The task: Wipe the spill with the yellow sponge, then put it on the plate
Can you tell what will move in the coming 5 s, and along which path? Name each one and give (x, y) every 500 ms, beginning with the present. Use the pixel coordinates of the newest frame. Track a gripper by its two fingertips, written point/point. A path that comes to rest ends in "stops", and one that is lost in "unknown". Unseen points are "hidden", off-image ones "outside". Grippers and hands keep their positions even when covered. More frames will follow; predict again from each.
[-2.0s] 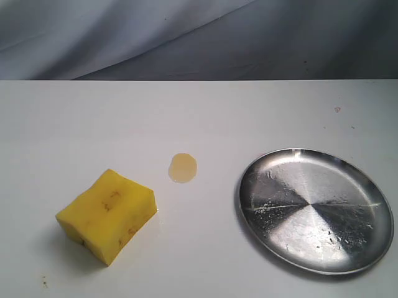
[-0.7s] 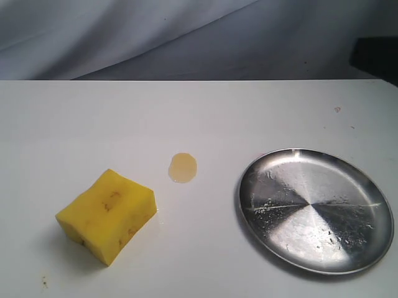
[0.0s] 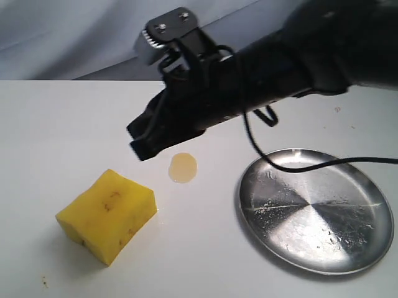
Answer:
yellow sponge: (106, 215) (106, 215) (104, 217) (141, 186) (178, 156) (189, 150) (222, 138) (149, 185) (216, 152) (212, 153) (170, 175)
robot's right gripper: (130, 129)/(130, 129) (100, 181)/(131, 157) (111, 211)/(117, 206) (177, 130)/(181, 128) (183, 154)/(187, 153) (199, 149)/(203, 147) (226, 142)/(229, 140) (141, 190)/(144, 187) (225, 144)/(228, 141) (232, 142)/(235, 141) (171, 169)/(174, 166)

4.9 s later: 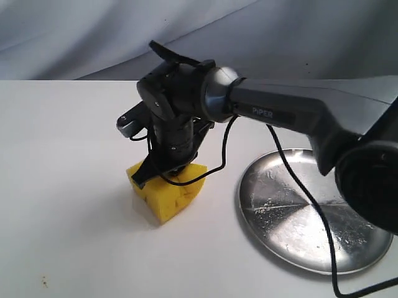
yellow sponge: (166, 187) (192, 102) (274, 115) (319, 171) (322, 200) stops
robot's right gripper: (174, 173)/(177, 170) (184, 82)/(189, 79) (293, 90)/(298, 87) (316, 166)/(339, 162) (342, 160)/(365, 159) outside outside outside outside outside outside

